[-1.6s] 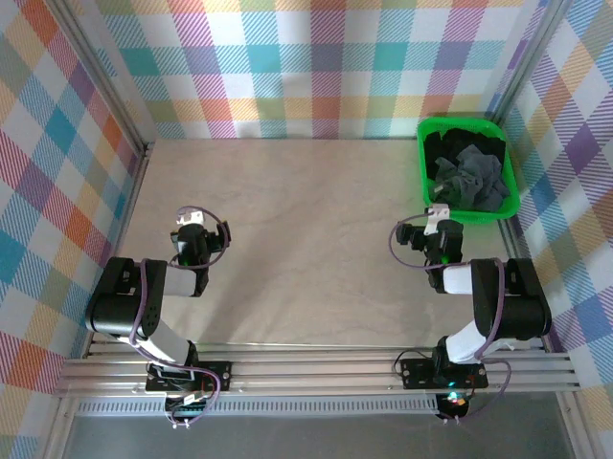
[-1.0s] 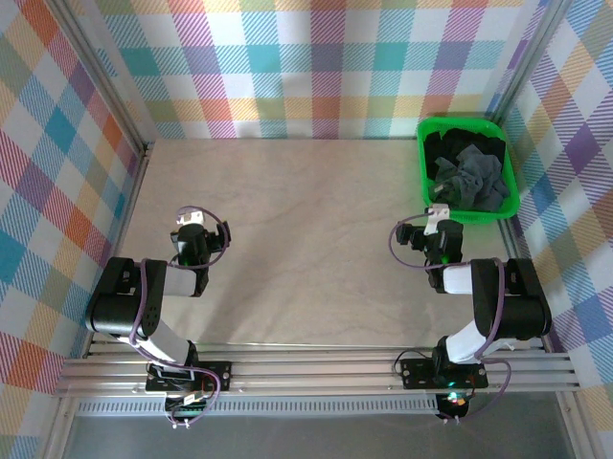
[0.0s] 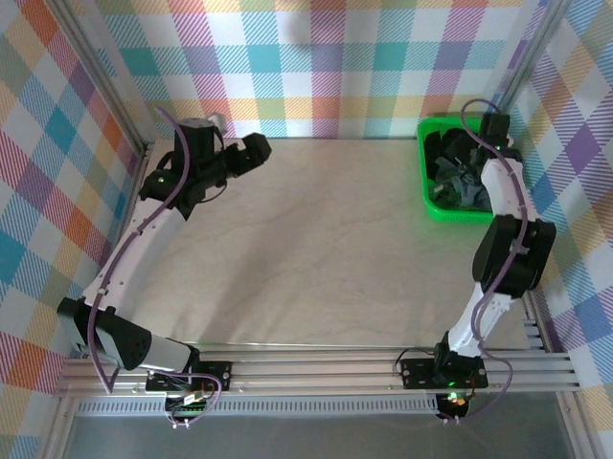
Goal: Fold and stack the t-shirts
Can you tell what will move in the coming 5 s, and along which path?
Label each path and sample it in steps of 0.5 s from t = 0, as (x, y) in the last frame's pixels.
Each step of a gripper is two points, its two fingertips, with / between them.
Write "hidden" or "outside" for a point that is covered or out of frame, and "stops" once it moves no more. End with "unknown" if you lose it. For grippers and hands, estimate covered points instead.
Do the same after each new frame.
gray t-shirt: (471, 182) (446, 148) (421, 114) (380, 161) (335, 228) (317, 255) (316, 255) (309, 182) (302, 170) (298, 219) (299, 226)
robot's left gripper: (234, 161)/(263, 146) (239, 173)/(265, 159) (233, 182)/(261, 167) (205, 180)/(236, 163) (220, 239)/(247, 219) (220, 266)/(236, 248) (239, 251)/(241, 249) (218, 163)/(219, 162) (185, 92)/(186, 92) (196, 220)/(200, 217) (203, 226)/(215, 215)
robot's right gripper: (458, 151)/(482, 173) (460, 162)/(460, 162) (464, 47)/(465, 47) (313, 139)/(314, 140) (334, 188)/(353, 195) (332, 225)/(351, 231) (318, 213)/(323, 214) (330, 145)/(330, 145) (387, 64)/(387, 64) (371, 168)/(372, 168) (378, 155)/(378, 155)

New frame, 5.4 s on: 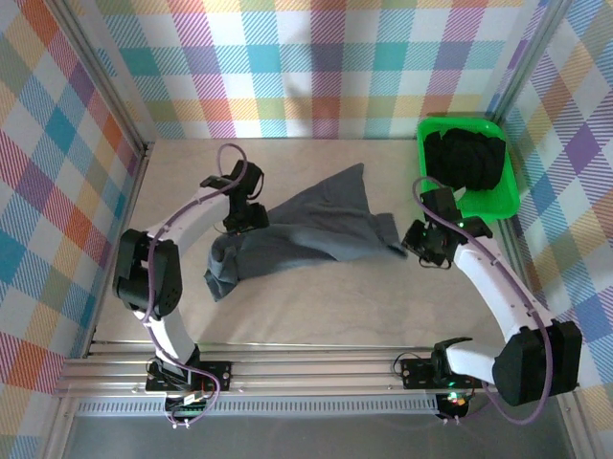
gray t-shirt: (307, 232) (308, 235) (308, 235) (308, 235) (306, 236) (301, 237) (301, 238) (299, 239) (292, 245) (284, 251) (284, 251)
robot's left gripper: (241, 230)/(260, 225) (245, 224)/(268, 226) (283, 196)/(306, 200) (300, 206)/(305, 207) (300, 206)/(301, 206) (294, 214)/(295, 214) (271, 251)/(280, 251) (250, 267)/(252, 267) (215, 252)/(222, 249) (319, 240)/(335, 240) (329, 238)/(348, 241)
robot's right gripper: (409, 243)/(417, 248) (377, 227)/(393, 235) (380, 229)/(395, 238) (385, 235)/(401, 245) (385, 236)/(401, 246) (374, 219)/(390, 227) (334, 196)/(350, 198) (340, 197)/(341, 197) (375, 240)/(375, 240) (379, 226)/(388, 229) (387, 222)/(397, 227)

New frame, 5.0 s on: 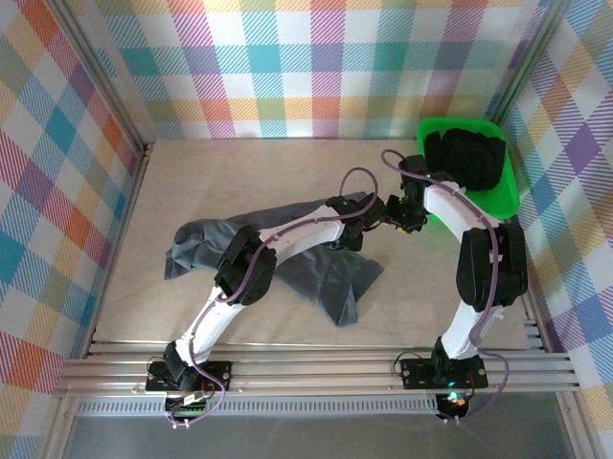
gray t-shirt: (284, 251) (284, 251) (283, 251) (284, 244) (297, 213) (310, 182) (289, 178) (301, 218) (280, 218) stops
robot's left gripper: (329, 239)/(348, 242) (336, 245)/(342, 246) (330, 247)/(335, 248) (321, 251)/(322, 251) (298, 216)/(299, 216) (193, 145)/(194, 145) (104, 122)/(104, 121) (179, 85)/(180, 85) (209, 145)/(223, 127) (181, 258)/(193, 245) (182, 259)/(194, 247)
robot's right gripper: (387, 222)/(397, 227) (386, 224)/(396, 229) (370, 218)/(382, 223) (355, 220)/(355, 220) (381, 209)/(381, 209) (413, 132)/(413, 132) (463, 108)/(463, 108) (403, 87)/(403, 87) (369, 144)/(381, 153) (368, 249)/(379, 256) (374, 277)/(388, 287)

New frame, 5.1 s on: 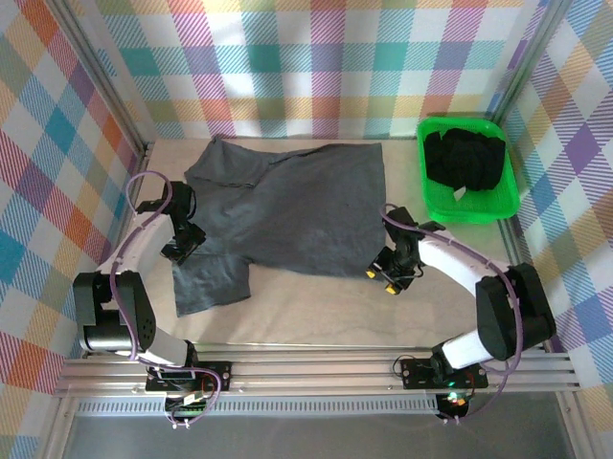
gray t-shirt: (280, 218) (285, 217) (291, 215) (291, 215) (291, 215) (291, 215) (285, 194) (269, 165) (268, 208) (283, 153) (290, 160)
robot's left gripper: (182, 259)/(194, 247) (185, 255)/(197, 243) (185, 270)/(199, 256) (187, 281)/(201, 268) (189, 264)/(203, 252) (195, 261)/(202, 255) (194, 222)/(194, 221) (131, 138)/(131, 137) (102, 99)/(102, 98) (149, 68)/(149, 67) (138, 123)/(138, 122)
robot's right gripper: (373, 276)/(386, 287) (376, 278)/(380, 282) (404, 259)/(404, 259) (401, 254)/(401, 254) (400, 254)/(400, 255) (399, 248)/(399, 248) (394, 222)/(394, 222) (433, 126)/(433, 126) (453, 103)/(454, 103) (426, 61)/(426, 61) (471, 106)/(471, 106)

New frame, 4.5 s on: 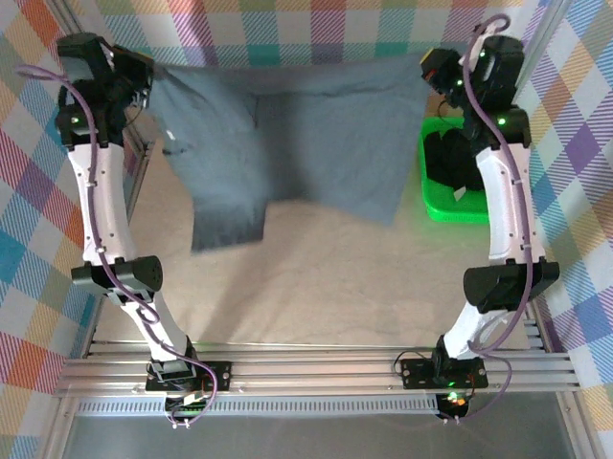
gray t-shirt: (285, 140) (290, 161) (294, 182) (299, 204) (298, 211) (298, 218) (298, 219) (298, 219) (298, 219) (297, 222) (295, 224)
robot's left gripper: (146, 63)/(146, 62) (143, 136)/(143, 134) (197, 253)/(204, 236) (227, 228)/(232, 217) (211, 246)/(217, 236) (215, 238)/(222, 227) (203, 242)/(216, 226) (212, 326)/(225, 312) (225, 335)/(235, 324) (220, 328)/(220, 327) (217, 328)/(217, 327)
robot's right gripper: (429, 57)/(429, 57) (468, 116)/(468, 116) (413, 224)/(427, 235) (378, 202)/(390, 208) (372, 225)/(384, 231) (388, 256)/(400, 263) (389, 240)/(403, 250) (396, 257)/(411, 267) (396, 260)/(411, 270) (413, 258)/(426, 268) (416, 270)/(423, 276)

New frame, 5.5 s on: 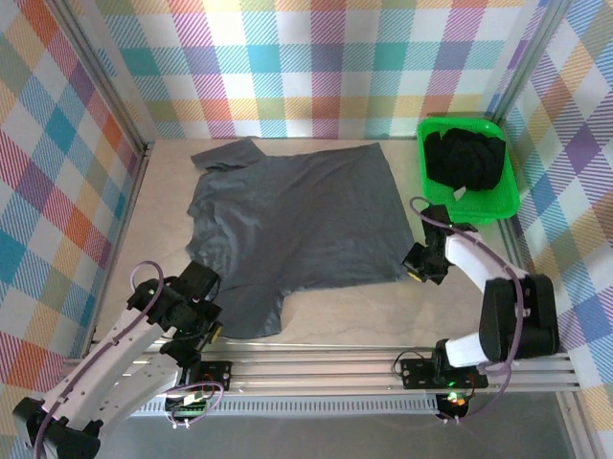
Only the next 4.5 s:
gray t-shirt: (294, 228) (291, 234) (292, 224) (293, 216) (293, 209) (293, 209) (293, 209) (293, 209) (292, 217) (289, 235)
robot's left gripper: (215, 334)/(216, 334) (215, 319)/(216, 318) (216, 254)/(216, 253) (212, 220)/(212, 219) (207, 204)/(207, 203) (206, 206)/(206, 206) (209, 200)/(211, 196) (203, 238)/(207, 232) (208, 259)/(209, 257) (189, 293)/(192, 288)
robot's right gripper: (414, 274)/(414, 274) (416, 291)/(417, 291) (409, 251)/(409, 251) (406, 234)/(406, 234) (408, 227)/(409, 227) (405, 222)/(405, 222) (401, 216)/(406, 219) (402, 229)/(409, 233) (394, 244)/(400, 247) (397, 289)/(409, 294)

